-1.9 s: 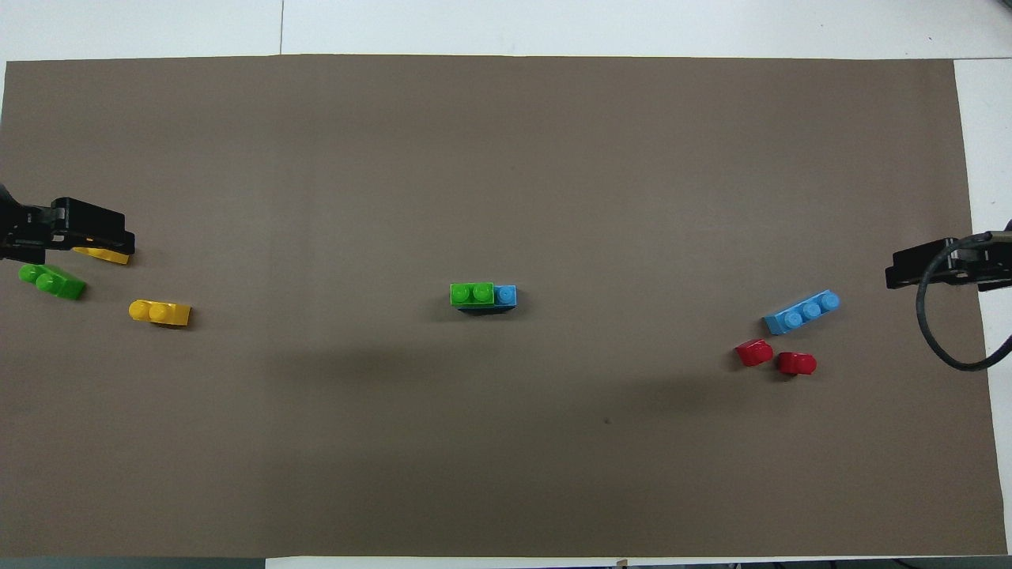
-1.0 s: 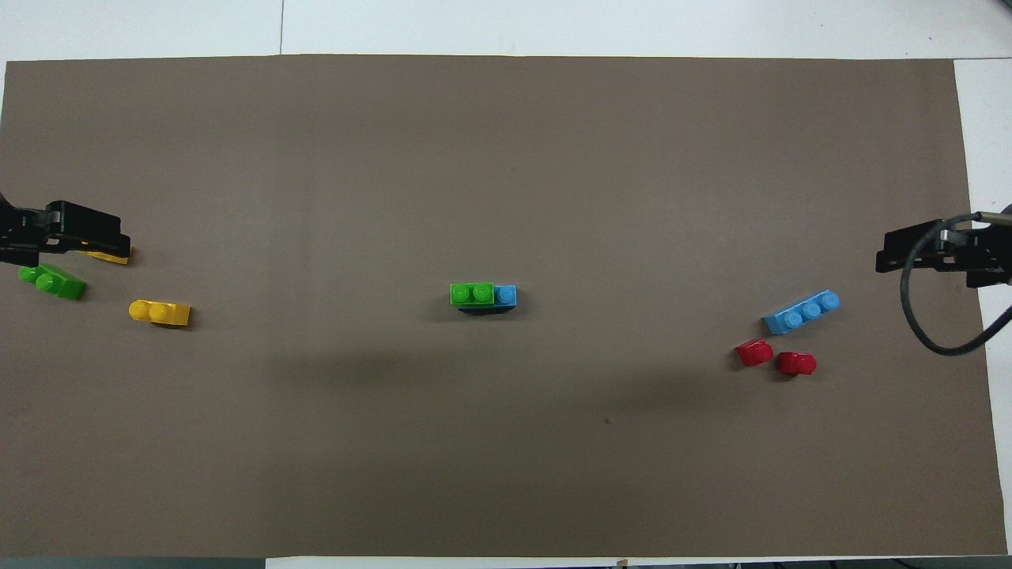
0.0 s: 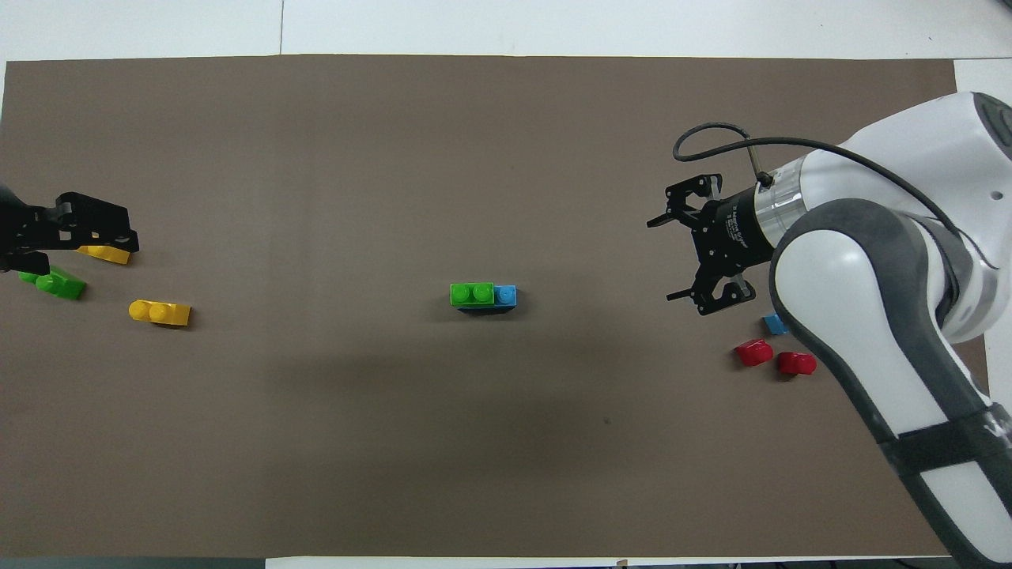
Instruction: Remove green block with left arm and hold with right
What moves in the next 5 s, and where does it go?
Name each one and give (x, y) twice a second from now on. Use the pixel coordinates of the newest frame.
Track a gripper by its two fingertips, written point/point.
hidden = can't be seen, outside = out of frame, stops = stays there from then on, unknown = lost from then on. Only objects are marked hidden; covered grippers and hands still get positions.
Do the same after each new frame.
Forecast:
robot's left gripper: (127, 241)/(42, 262) (204, 246)/(132, 291) (295, 241)/(251, 308) (373, 245)/(359, 316) (424, 251)/(422, 316) (437, 250)/(440, 312) (457, 271)/(461, 330) (461, 269)/(467, 327) (462, 269)/(468, 315) (463, 272)/(466, 293) (462, 265)/(465, 286)
robot's right gripper: (673, 293)/(654, 227) (603, 295)/(595, 232) (556, 295)/(554, 237) (525, 308)/(523, 251) (512, 313)/(511, 259) (502, 305)/(502, 272) (501, 297)/(501, 277) (502, 297)/(501, 277) (505, 294)/(505, 275) stops

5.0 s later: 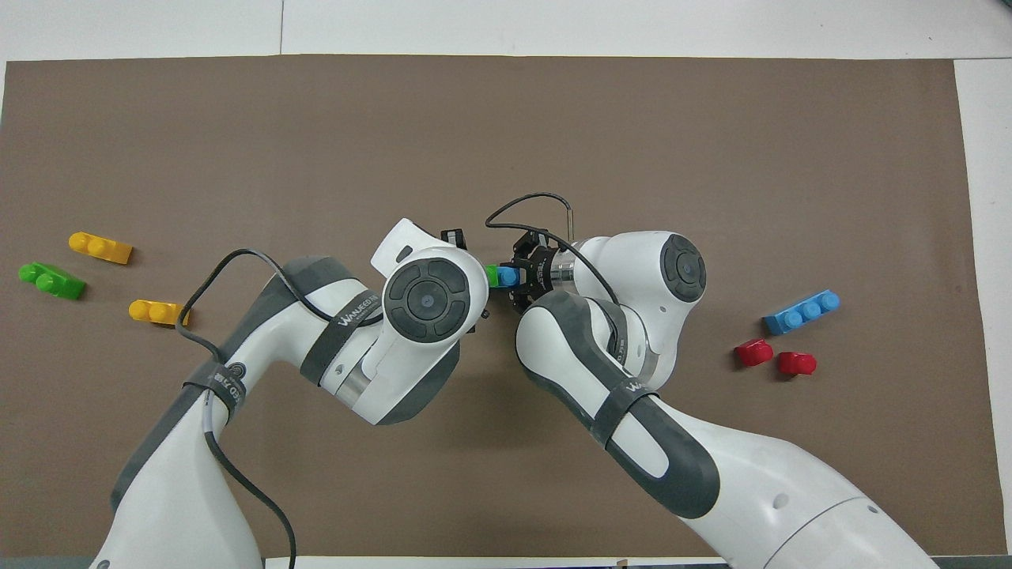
green block: (478, 277) (431, 256) (344, 235) (254, 232) (228, 229) (221, 231) (213, 232) stops
blue block: (489, 278) (488, 276) (562, 236) (708, 243) (733, 264) (732, 271) stops
robot's left gripper: (461, 264)/(464, 286) (411, 245)/(416, 269) (321, 221)/(323, 245) (239, 216)/(236, 239) (212, 211)/(206, 232) (213, 214)/(206, 233) (202, 213)/(194, 232) (203, 206)/(185, 240) (196, 183)/(167, 232) (173, 181)/(117, 220) (153, 216)/(73, 231)
robot's right gripper: (505, 287)/(505, 267) (506, 287)/(506, 267) (583, 245)/(581, 224) (725, 251)/(720, 231) (745, 272)/(740, 253) (747, 280)/(739, 250) (768, 270)/(753, 213) (797, 261)/(759, 201) (921, 247)/(843, 222) (958, 247)/(871, 245) (962, 250)/(876, 247)

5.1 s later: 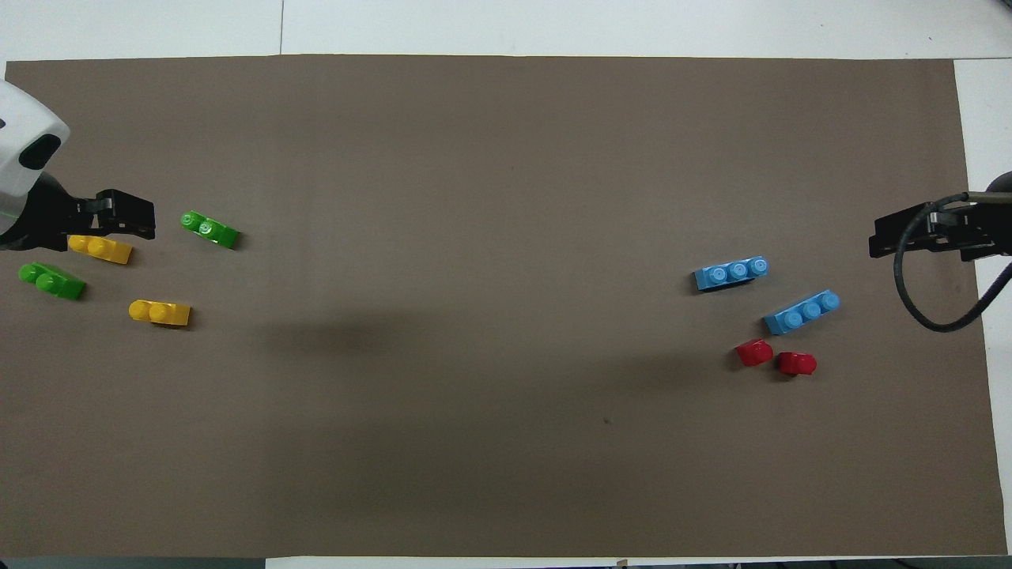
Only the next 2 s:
robot's left gripper: (145, 228)/(62, 239) (134, 256)/(48, 259) (138, 254)/(55, 260) stops

